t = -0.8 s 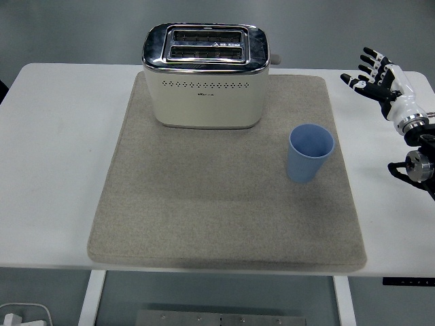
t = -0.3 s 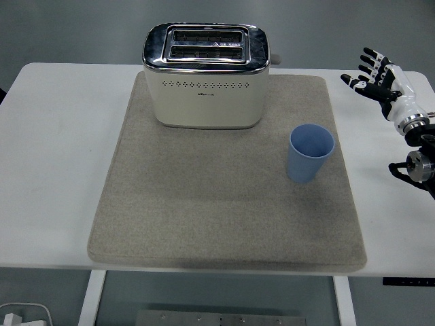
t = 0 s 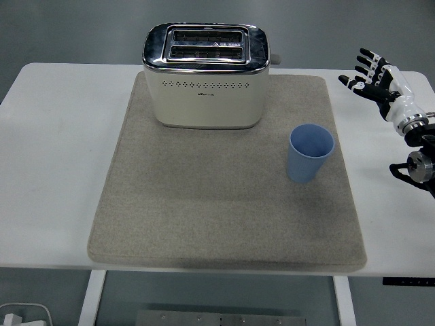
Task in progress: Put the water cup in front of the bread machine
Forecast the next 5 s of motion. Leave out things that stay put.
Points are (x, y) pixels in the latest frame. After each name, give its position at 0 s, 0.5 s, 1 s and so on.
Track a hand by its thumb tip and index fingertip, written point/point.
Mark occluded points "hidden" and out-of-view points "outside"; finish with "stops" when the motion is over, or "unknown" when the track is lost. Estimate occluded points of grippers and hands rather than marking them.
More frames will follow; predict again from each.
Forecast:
blue plastic cup: (309, 152) (309, 152) (309, 152) (309, 152) (309, 152) (310, 152) (305, 151) (299, 147) (290, 137) (250, 133) (221, 130)
black and white robot hand: (339, 77)/(361, 50) (349, 87)/(366, 58) (366, 128)/(372, 87) (346, 161)/(345, 116) (328, 174)/(326, 128) (312, 173)/(313, 129) (297, 171)/(297, 127) (290, 165)/(289, 124) (280, 155)/(282, 116) (239, 150)/(242, 112) (209, 146)/(211, 110)

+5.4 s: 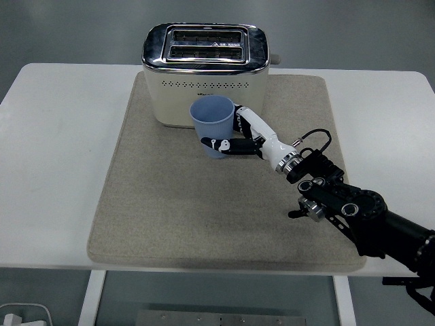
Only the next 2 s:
blue plastic cup: (213, 125) (201, 134) (201, 137) (209, 142) (213, 142)
black and white robot hand: (201, 141)/(203, 105) (190, 151)/(193, 115) (191, 155)/(194, 112) (202, 155)/(207, 105) (249, 153)/(252, 104)

